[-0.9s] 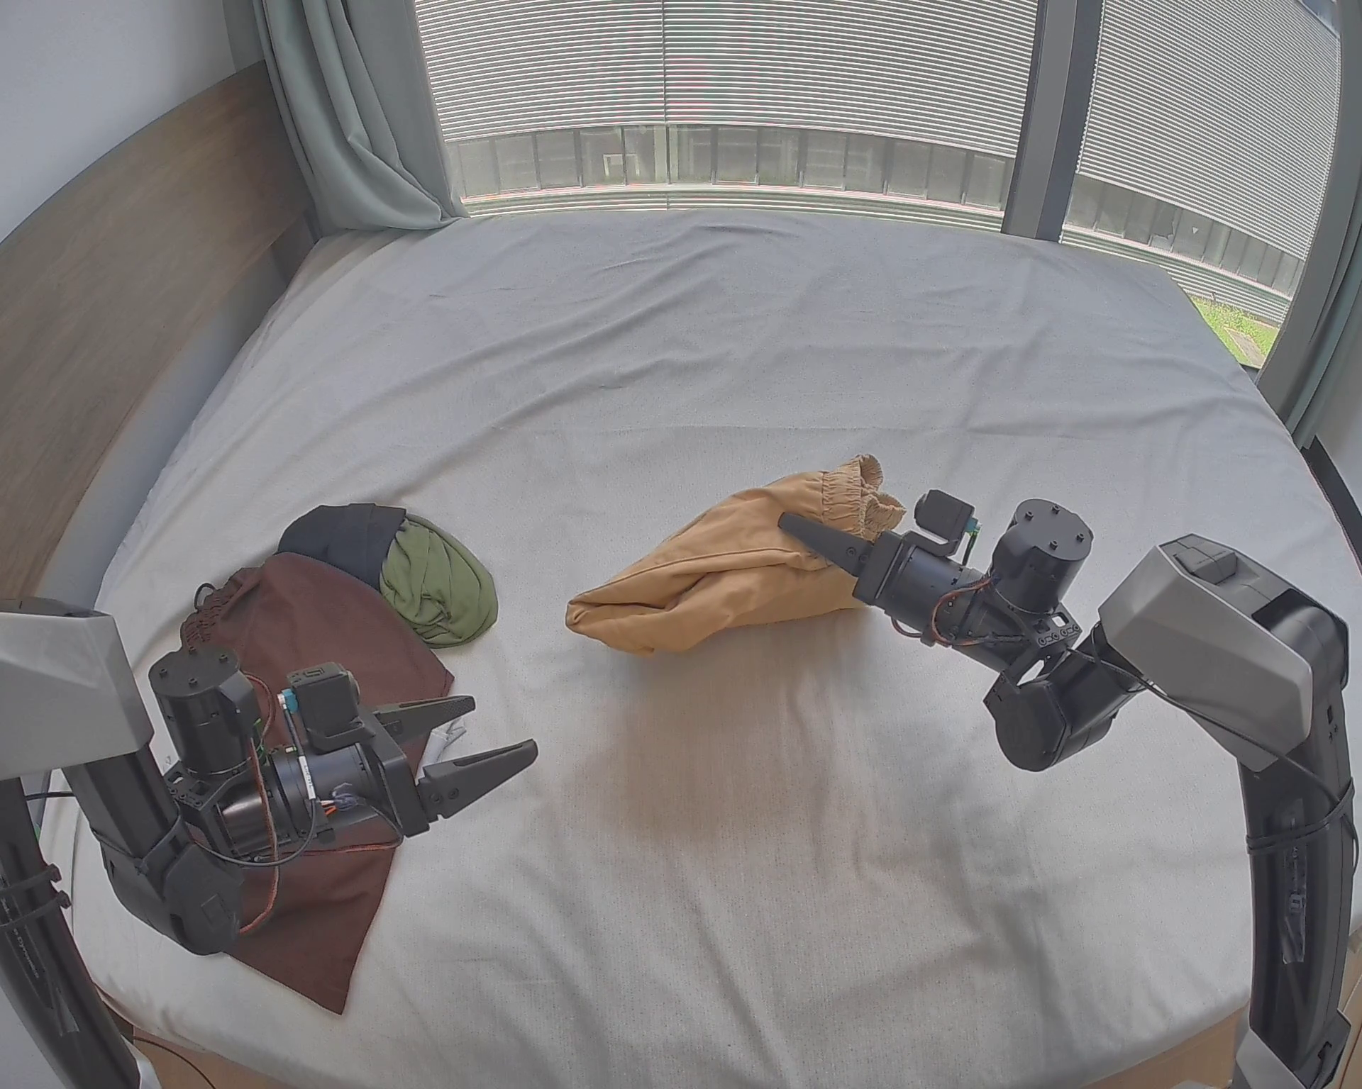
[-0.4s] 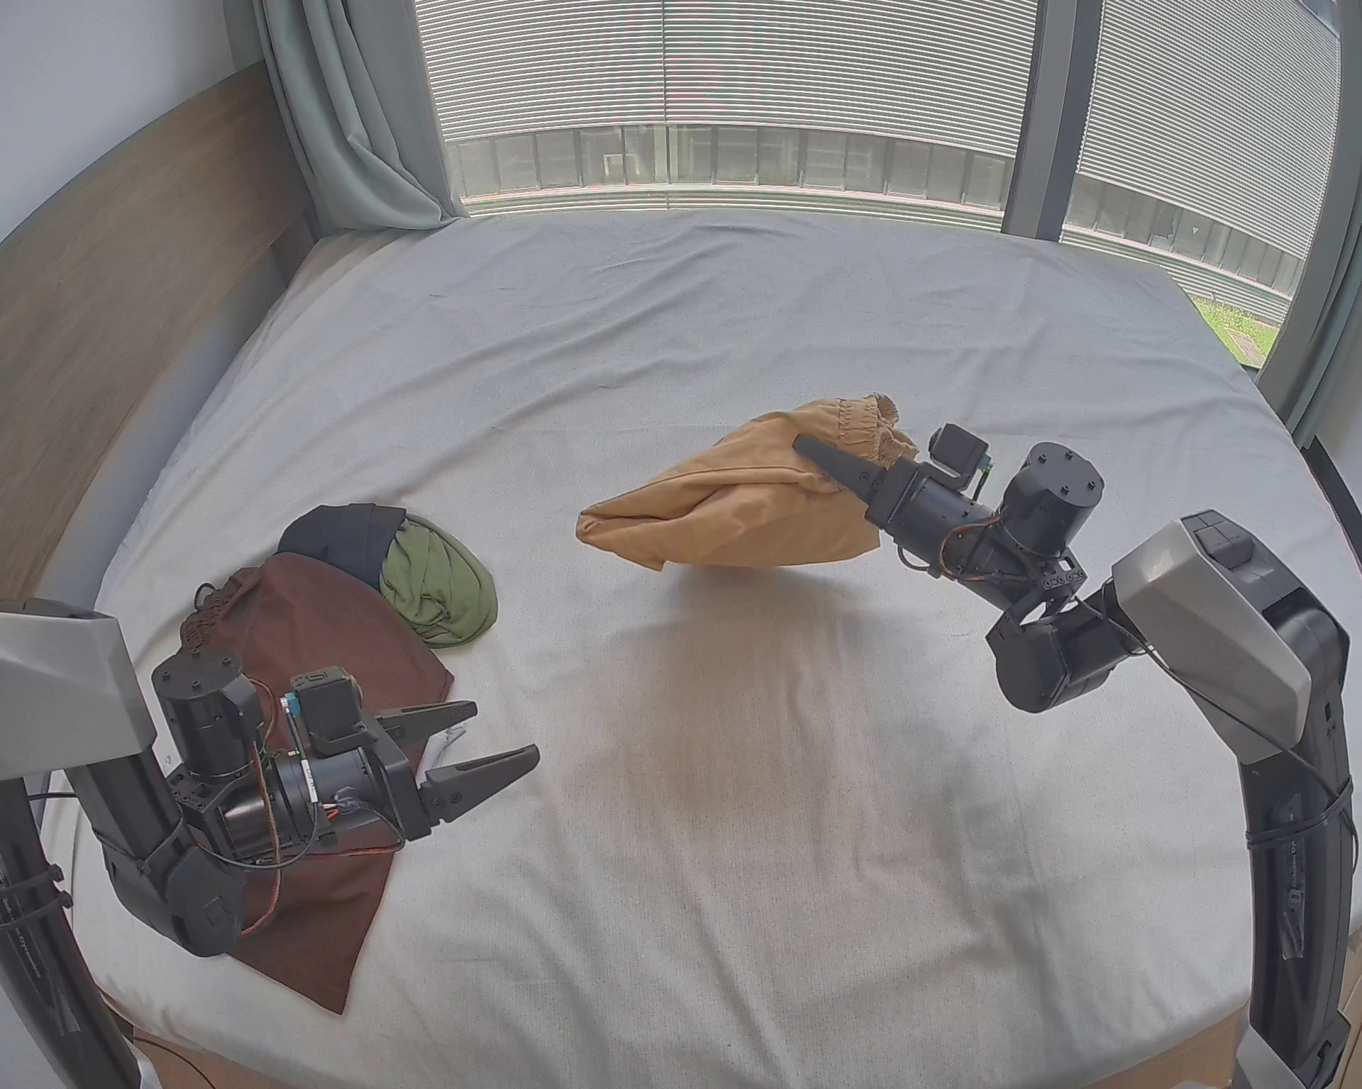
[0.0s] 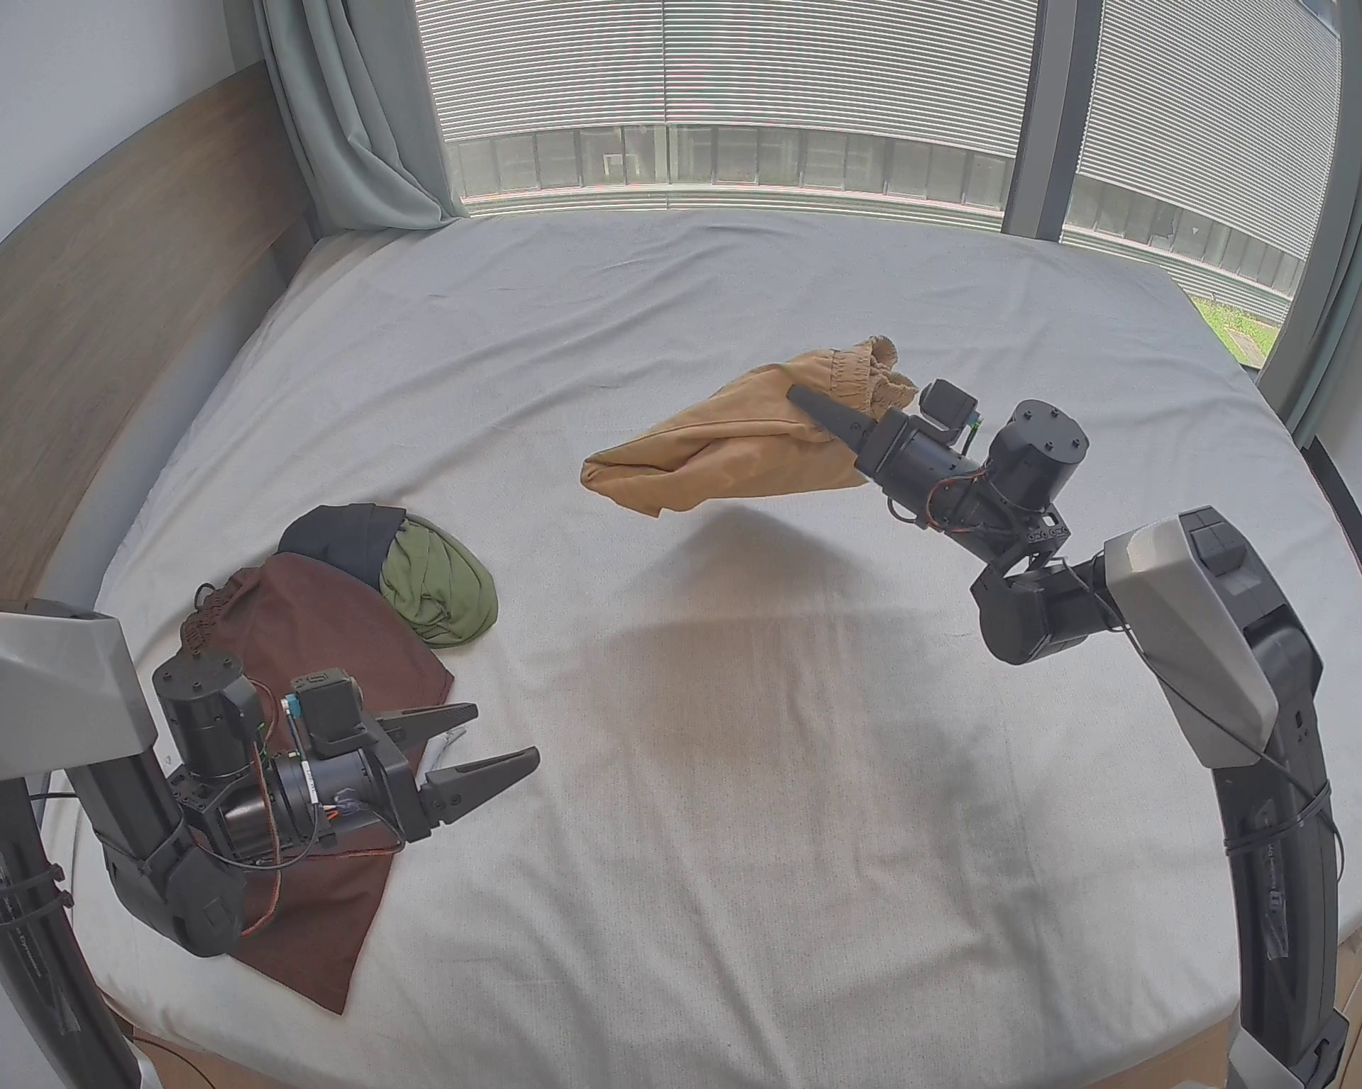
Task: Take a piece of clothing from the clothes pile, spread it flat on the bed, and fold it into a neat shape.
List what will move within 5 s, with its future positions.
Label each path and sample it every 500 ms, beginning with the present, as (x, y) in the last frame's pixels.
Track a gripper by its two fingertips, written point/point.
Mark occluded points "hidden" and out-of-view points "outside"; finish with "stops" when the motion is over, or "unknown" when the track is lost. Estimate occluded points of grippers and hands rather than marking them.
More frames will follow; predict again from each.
tan shorts: (751, 434) (732, 564) (743, 572) (745, 578) (748, 589) stops
robot's left gripper: (476, 713)/(535, 759) (476, 715)/(534, 762) (477, 717)/(535, 764) (477, 717)/(535, 763) (477, 714)/(536, 761) (476, 711)/(534, 757) (475, 707)/(534, 755) (475, 706)/(533, 753) (475, 708)/(533, 755) (475, 699)/(533, 750) (476, 723)/(534, 815)
robot's right gripper: (795, 392)/(799, 395) (783, 564)/(788, 568) (803, 610)/(809, 614) (804, 621)/(810, 625) (792, 617)/(826, 643) (807, 693)/(847, 716) (826, 611)/(862, 630) (805, 509)/(842, 536) (814, 551)/(853, 578) (827, 551)/(869, 573) (853, 657)/(910, 632)

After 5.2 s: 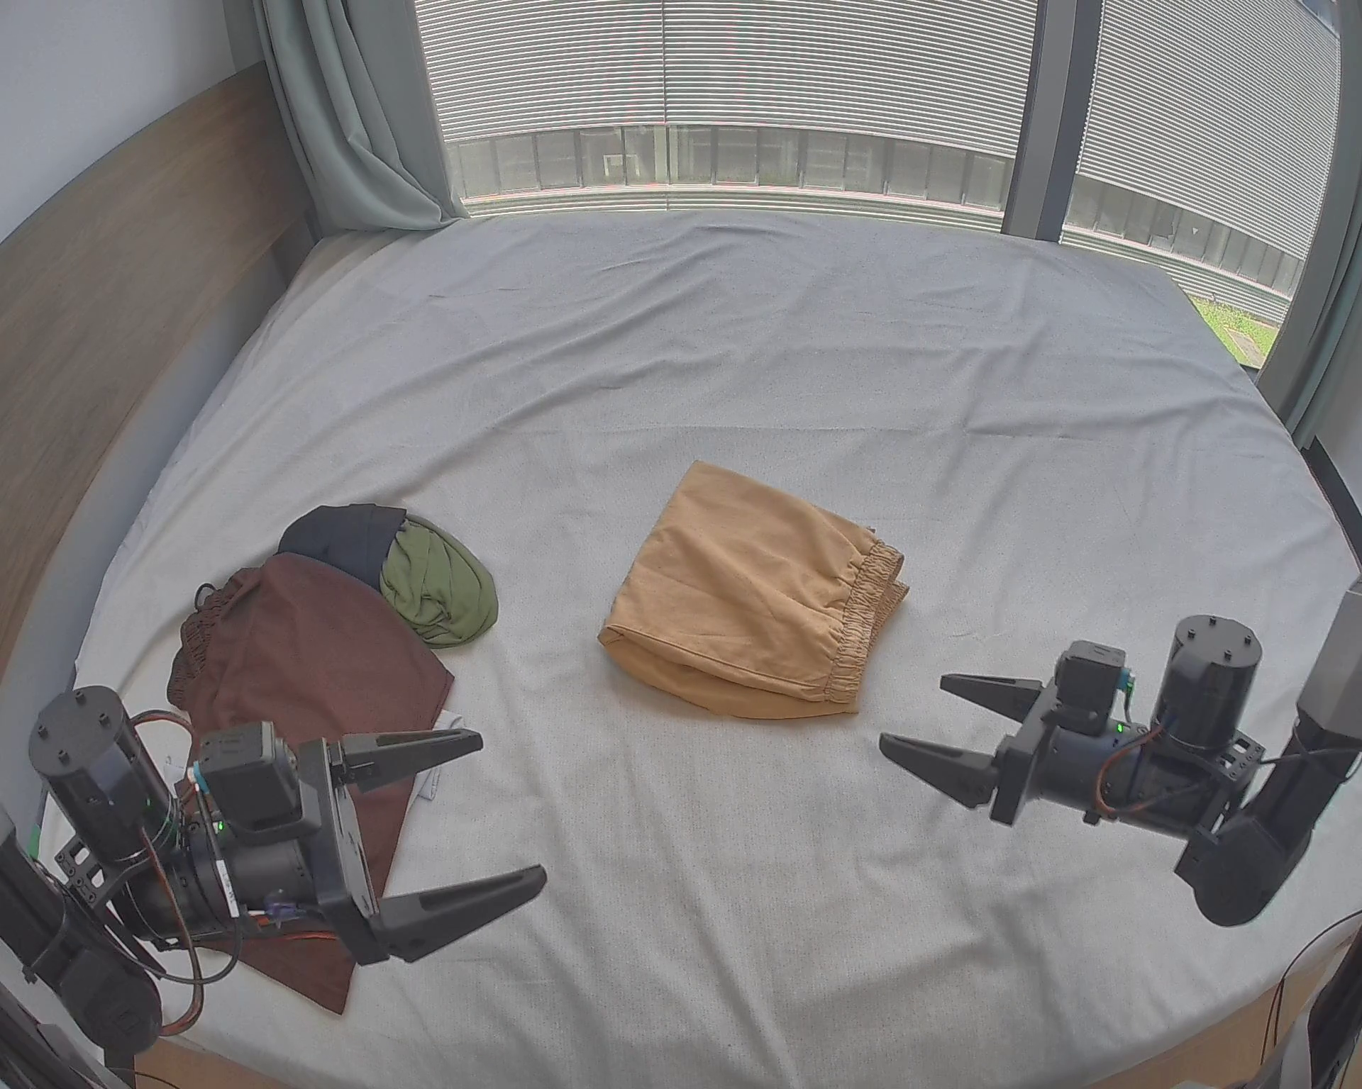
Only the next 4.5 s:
robot's left gripper: (476, 744)/(536, 875) (403, 723)/(472, 875) (306, 676)/(386, 807) (213, 707)/(300, 829) (150, 762)/(234, 903) (115, 853)/(207, 994) (92, 911)/(193, 997) (58, 910)/(155, 964) stops
robot's right gripper: (883, 736)/(943, 678) (997, 766)/(1058, 683) (1102, 735)/(1161, 647) (1200, 762)/(1250, 659) (1246, 903)/(1295, 786) (1269, 944)/(1334, 853) (1292, 904)/outside (1287, 910)/(1356, 854) (1292, 903)/(1361, 855) (1282, 913)/(1354, 861)

